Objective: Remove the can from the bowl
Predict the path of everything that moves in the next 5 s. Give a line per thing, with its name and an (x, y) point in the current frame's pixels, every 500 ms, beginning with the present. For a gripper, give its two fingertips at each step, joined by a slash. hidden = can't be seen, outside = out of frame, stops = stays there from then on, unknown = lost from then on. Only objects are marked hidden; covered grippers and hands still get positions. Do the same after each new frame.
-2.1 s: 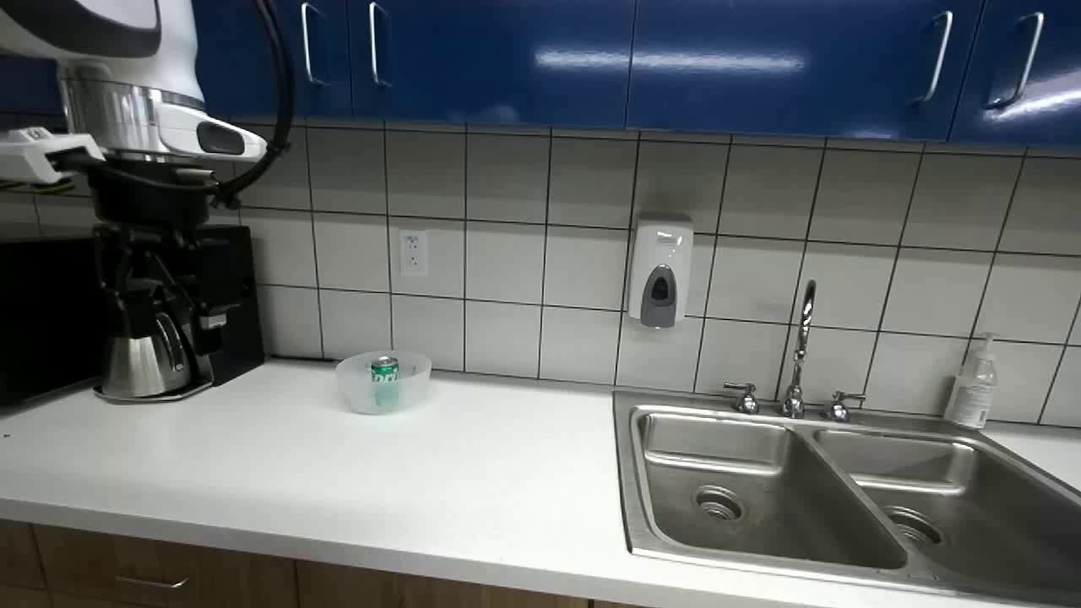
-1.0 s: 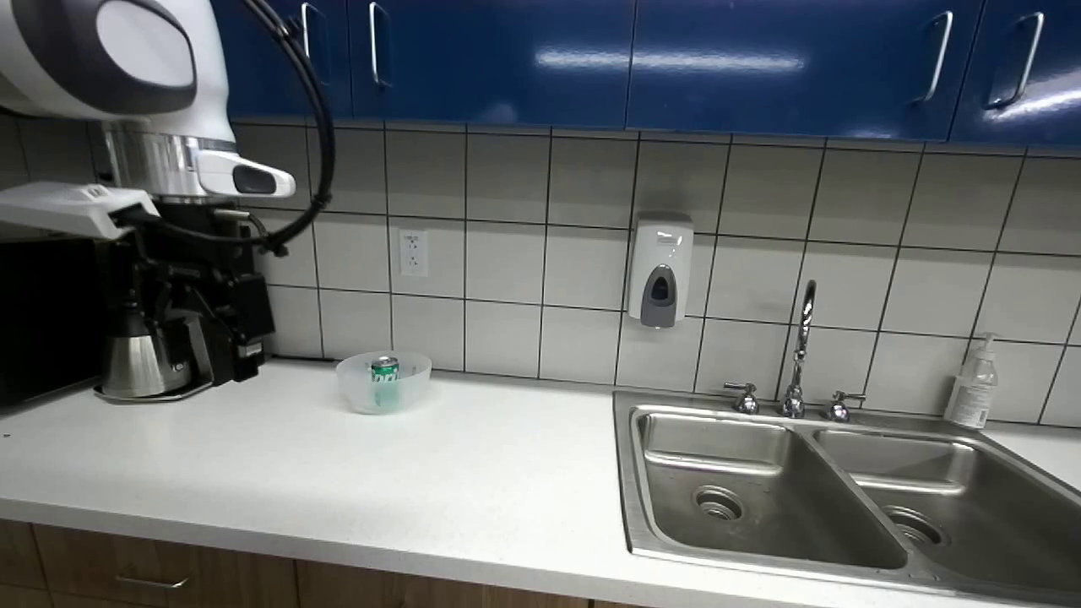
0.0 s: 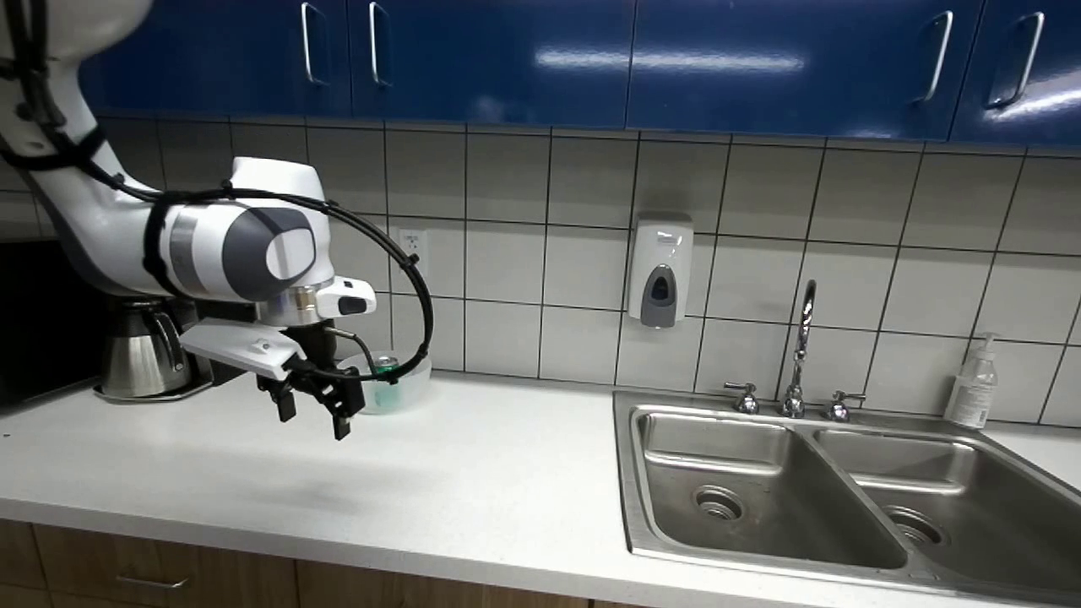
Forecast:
gripper: (343, 434)/(290, 419) (376, 408)/(331, 395) (384, 386)/(343, 373) (393, 372)/(354, 358) (403, 364)/(367, 352) (398, 356)/(362, 345) (402, 366)/(367, 356) (401, 373)/(367, 363) (404, 376)/(370, 367) (403, 376)/(369, 368) (399, 381)/(374, 375)

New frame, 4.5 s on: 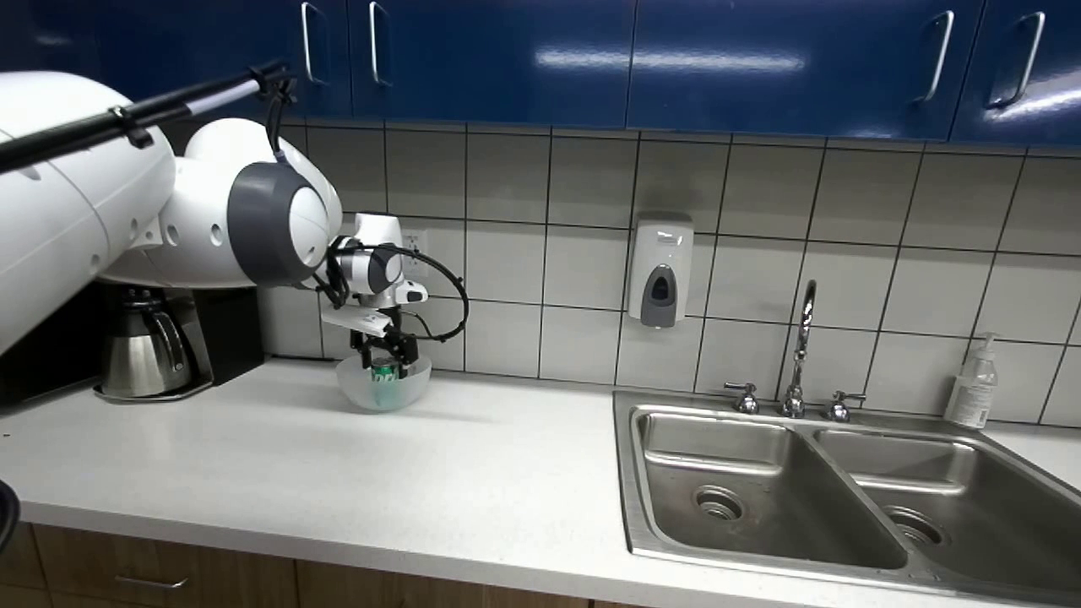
green soda can: (385, 382) (387, 377) (389, 372) (391, 365) (391, 352) (388, 347) (382, 347) (375, 351) (371, 370) (380, 412) (390, 442)
gripper: (403, 377)/(369, 368) (398, 381)/(375, 375) (399, 378)/(376, 373) (404, 363)/(381, 357) (404, 351)/(381, 346) (401, 346)/(376, 340) (396, 344)/(371, 339) (394, 336)/(366, 331) (384, 367)/(354, 362) (397, 409)/(365, 406) (405, 440)/(372, 436)

